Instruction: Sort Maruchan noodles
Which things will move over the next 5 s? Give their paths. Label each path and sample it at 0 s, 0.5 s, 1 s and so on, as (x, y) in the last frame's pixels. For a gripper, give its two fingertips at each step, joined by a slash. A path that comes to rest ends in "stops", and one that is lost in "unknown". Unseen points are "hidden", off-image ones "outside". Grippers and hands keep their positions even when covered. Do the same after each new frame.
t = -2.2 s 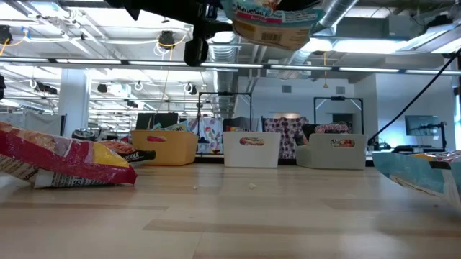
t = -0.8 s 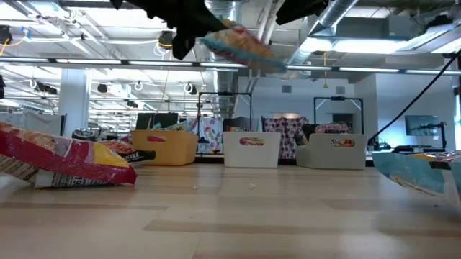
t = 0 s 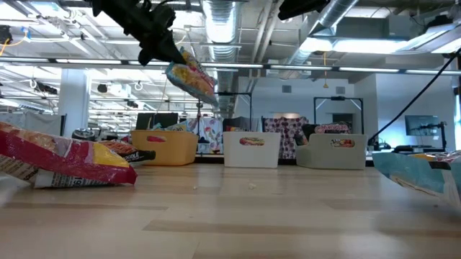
light blue Maruchan noodle packet: (192, 78) (183, 95) (174, 114) (164, 115) (161, 122) (162, 127) (161, 127) (160, 126) (161, 129) (162, 132) (163, 134)
robot's left gripper: (185, 63)/(185, 63) (177, 82)/(177, 82) (167, 98)/(167, 98) (154, 103)/(154, 103) (156, 111)/(156, 111) (155, 121)/(157, 118) (158, 113)/(162, 109) (166, 93)/(169, 86) (158, 108)/(161, 104) (155, 135)/(159, 132) (155, 140)/(160, 138)

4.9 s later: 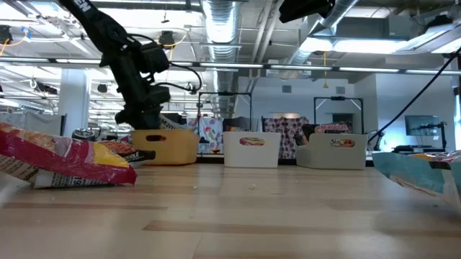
robot's left gripper: (153, 140)/(158, 139) (161, 134)/(166, 131) (161, 110)/(165, 105) (157, 64)/(159, 56) (149, 39)/(148, 26) (139, 27)/(139, 12) outside outside outside (107, 21)/(92, 5) (63, 85)/(45, 72)
robot's right gripper: (279, 11)/(280, 20) (279, 11)/(280, 20) (284, 12)/(283, 22) (289, 4)/(287, 17) outside/(283, 11) outside/(284, 11) outside/(284, 12) outside/(284, 12) outside/(284, 13) outside/(284, 13) (296, 27)/(294, 38)

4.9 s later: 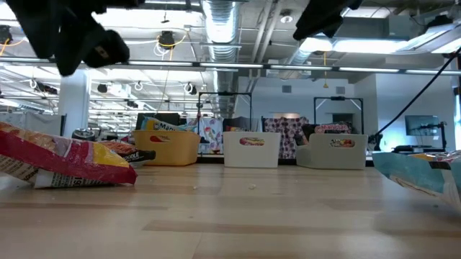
red and yellow Maruchan noodle packet: (58, 158) (58, 158) (58, 158) (58, 158) (58, 158) (61, 158) (77, 159) (89, 159) (160, 124) (216, 74) (243, 43)
robot's left gripper: (66, 72)/(48, 58) (65, 130)/(49, 124) (80, 140)/(67, 136) (86, 139)/(74, 131) (91, 145)/(70, 136) (75, 174)/(54, 170) (78, 180)/(71, 179) (118, 158)/(118, 158) (175, 116)/(175, 116) (226, 62)/(226, 62) outside
robot's right gripper: (296, 25)/(293, 36) (292, 22)/(290, 34) (292, 21)/(289, 33) (290, 19)/(287, 31) (290, 19)/(287, 31) (290, 18)/(287, 31) (287, 15)/(285, 28) (293, 3)/(292, 22) outside outside outside/(322, 1)

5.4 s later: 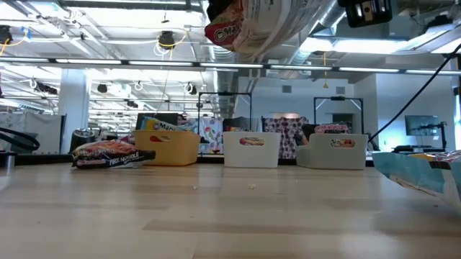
red and yellow Maruchan noodle packet: (265, 19) (268, 16) (273, 14) (277, 13) (297, 61) (286, 70) (270, 77) (261, 92) (253, 107) (247, 120) (247, 121)
robot's right gripper: outside outside/(306, 8) outside (311, 3)/(311, 5) (324, 32)/(324, 34) (317, 37)/(316, 38) (279, 59)/(278, 58) (267, 65)/(266, 64) (251, 85)/(251, 84) (254, 106)/(254, 105) (258, 109)/(257, 105)

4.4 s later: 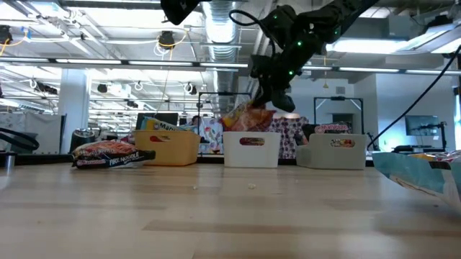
red and yellow Maruchan noodle packet: (247, 119) (247, 121) (248, 122) (249, 123) (250, 123) (251, 124) (251, 126) (251, 128) (252, 131) stops
robot's right gripper: (253, 104)/(253, 103) (255, 108)/(254, 105) (260, 109)/(260, 104) (272, 115)/(271, 107) (284, 100)/(284, 91) (261, 108)/(263, 104) (255, 122)/(257, 119) (252, 123)/(256, 123) (251, 133)/(257, 133) (252, 136)/(258, 138) (250, 125)/(256, 127)

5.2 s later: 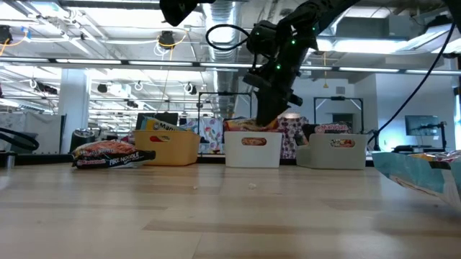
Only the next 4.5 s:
robot's left gripper: outside outside outside outside (211, 1)/outside (207, 6)/outside stops
robot's right gripper: (255, 124)/(261, 126) (267, 126)/(273, 127) (267, 130)/(273, 131) (263, 133)/(269, 134) (275, 121)/(280, 122) (305, 107)/(307, 107) (331, 35)/(329, 41) outside (416, 19)/(411, 28) outside

